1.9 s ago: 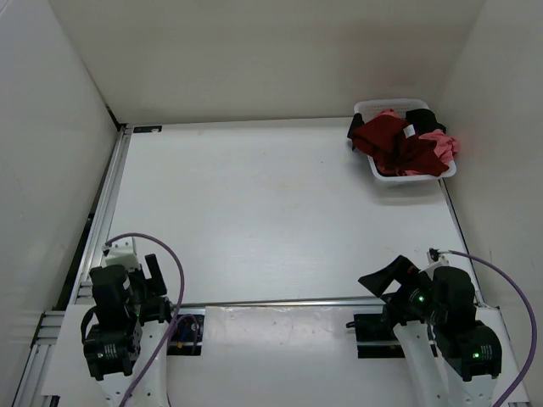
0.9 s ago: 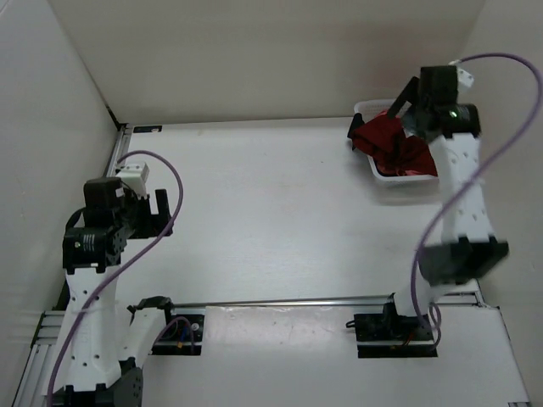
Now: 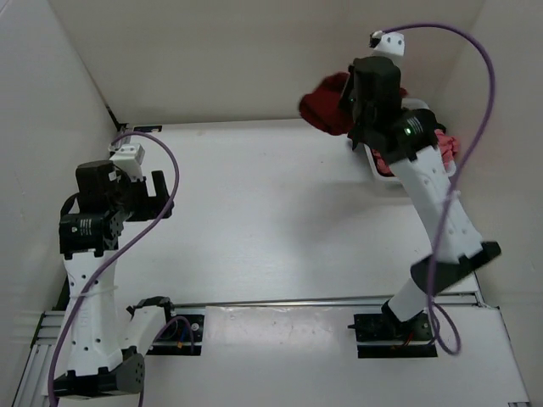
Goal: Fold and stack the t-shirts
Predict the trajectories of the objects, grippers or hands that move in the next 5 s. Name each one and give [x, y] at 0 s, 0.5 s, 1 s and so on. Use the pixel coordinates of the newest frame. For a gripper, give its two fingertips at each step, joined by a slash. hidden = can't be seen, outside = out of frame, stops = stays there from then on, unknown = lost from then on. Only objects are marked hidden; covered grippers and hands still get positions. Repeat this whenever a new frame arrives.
dark red t-shirt: [346, 103] [268, 145] [260, 198] [257, 214] [257, 215] [244, 213] [279, 227] [296, 234] [296, 234] [295, 234] [274, 215]
robot's left gripper: [141, 203]/[172, 201] [138, 185]/[171, 186] [159, 193]/[188, 193] [175, 213]/[202, 217] [159, 222]/[188, 222] [147, 214]/[177, 213] [147, 188]/[177, 187] [160, 200]/[190, 202] [158, 216]/[188, 218] [154, 219]/[185, 222] [155, 222]/[185, 225]
robot's right gripper: [351, 88]/[356, 90] [274, 135]/[278, 137] [276, 155]/[300, 165] [277, 227]/[299, 219] [263, 226]/[270, 223] [230, 186]/[230, 186] [319, 154]/[322, 154] [302, 211]/[331, 211] [288, 278]/[315, 284] [288, 289]/[294, 291] [246, 195]/[246, 195]

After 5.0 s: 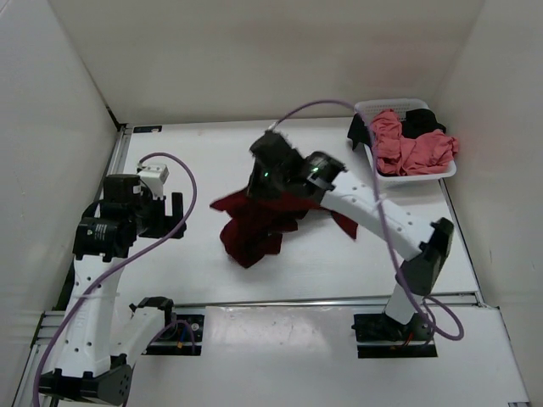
dark red t-shirt: [273, 214] [291, 189] [307, 189] [315, 206] [306, 208] [278, 212] [266, 211] stops
robot's left gripper: [155, 222]/[185, 225] [177, 197]/[204, 201] [233, 197]/[255, 211] [261, 225]/[279, 242] [265, 224]/[265, 224] [200, 202]/[201, 203] [183, 173]/[208, 173] [186, 215]/[206, 220] [198, 232]/[212, 238] [198, 235]/[210, 241] [195, 241]/[207, 247]
robot's right gripper: [246, 194]/[246, 194] [288, 133]/[288, 133] [304, 91]/[304, 91] [345, 149]/[345, 149] [361, 155]/[361, 155] [368, 172]/[368, 172] [317, 175]/[317, 175] [306, 169]/[306, 169] [311, 180]/[311, 180] [314, 181]/[314, 181] [315, 183]/[315, 183]

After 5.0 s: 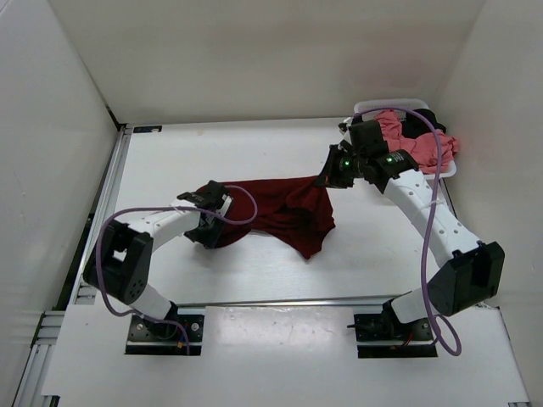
dark red t-shirt: [265, 211] [266, 211] [262, 176] [264, 194] [261, 215] [261, 215] [262, 216] [250, 171] [246, 117] [270, 183] [271, 210]
robot's left gripper: [195, 241]/[207, 247] [203, 240]/[203, 240] [175, 144]/[175, 144] [147, 149]/[147, 149] [161, 255]/[161, 255] [159, 255]/[159, 255] [157, 256]/[157, 256] [159, 186]/[159, 186] [136, 74]/[136, 74] [162, 196]/[162, 196] [155, 269]/[155, 269]
robot's right gripper: [315, 183]/[315, 183] [317, 183]/[317, 183] [311, 99]/[311, 99] [331, 163]/[331, 163] [327, 256]/[348, 260] [314, 278]/[328, 282] [312, 283]/[312, 283] [311, 191]/[311, 191] [376, 35]/[376, 35] [337, 229]/[337, 229] [345, 288]/[345, 288]

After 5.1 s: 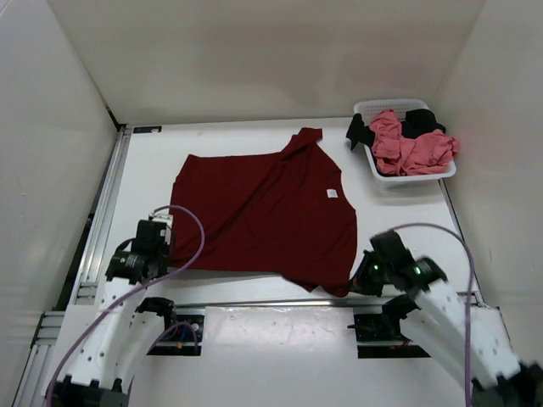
dark red t-shirt: [270, 214] [255, 129] [250, 112] [252, 195] [251, 215] [250, 207] [249, 201] stops
robot's left gripper: [156, 268]/[156, 268] [152, 86]/[152, 86] [147, 123]/[147, 123] [151, 225]/[151, 225] [142, 262]/[142, 262] [145, 248]/[145, 248] [146, 230]/[146, 230] [143, 217]/[143, 217] [120, 209]/[148, 206] [131, 244]/[158, 237] [140, 247]/[164, 239]
robot's right gripper: [345, 287]/[345, 287] [340, 102]/[340, 102] [337, 122]/[337, 122] [327, 257]/[327, 257] [328, 254]/[328, 254] [323, 210]/[323, 210] [320, 198]/[320, 198] [315, 194]/[315, 194] [313, 179]/[329, 182] [336, 233]/[352, 240] [330, 238]/[343, 247]

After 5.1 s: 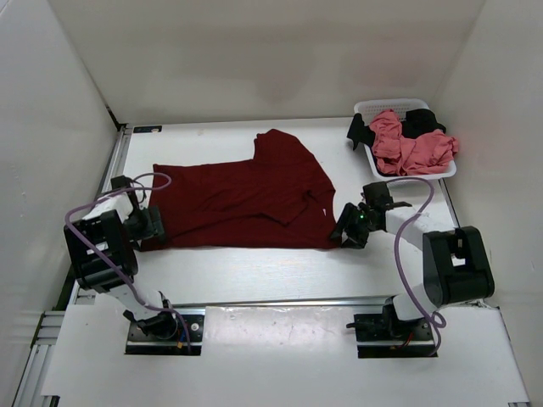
dark red t-shirt: [248, 200] [244, 203] [256, 227] [259, 234] [260, 235] [260, 235] [260, 235] [260, 235] [260, 236] [260, 237] [257, 251]
robot's left gripper: [141, 249]/[162, 242] [148, 245]/[149, 245] [126, 265]/[149, 256] [124, 259]/[150, 248] [117, 194]/[140, 185] [138, 189]/[160, 181] [152, 196]/[173, 189] [152, 198]/[173, 192] [167, 195]/[167, 195] [161, 188]/[161, 188] [155, 218]/[155, 218]
robot's right gripper: [329, 237]/[341, 245] [336, 242]/[336, 242] [354, 275]/[354, 275] [362, 265]/[378, 276] [321, 161]/[339, 166] [297, 164]/[313, 171] [290, 168]/[304, 173] [302, 167]/[319, 173] [309, 170]/[315, 172] [318, 186]/[318, 186] [334, 225]/[334, 225]

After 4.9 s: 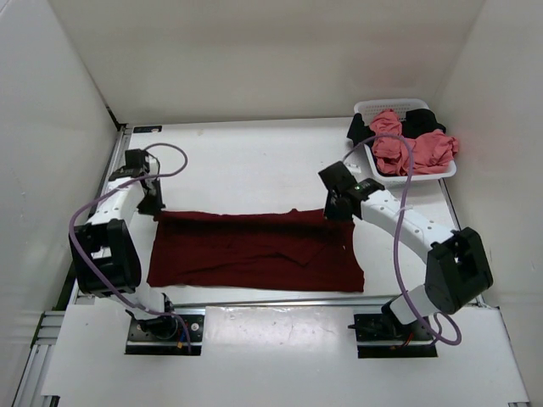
dark red t-shirt: [257, 251] [257, 252] [257, 254] [257, 253] [257, 252] [255, 249] [254, 235] [254, 221] [255, 210] [264, 211] [273, 212]
robot's left gripper: [156, 214]/[156, 214] [153, 227]/[153, 227] [153, 237]/[153, 237] [129, 233]/[154, 230] [139, 216]/[164, 214] [135, 228]/[158, 224] [127, 240]/[152, 235] [137, 242]/[163, 237] [134, 232]/[161, 225] [132, 236]/[160, 229] [151, 227]/[178, 226]
robot's right gripper: [331, 217]/[331, 217] [334, 232]/[334, 232] [334, 253]/[337, 254] [332, 250]/[351, 256] [348, 276]/[364, 289] [353, 261]/[353, 262] [315, 144]/[326, 149] [294, 172]/[314, 176] [242, 287]/[260, 289] [238, 287]/[245, 290] [296, 284]/[296, 284]

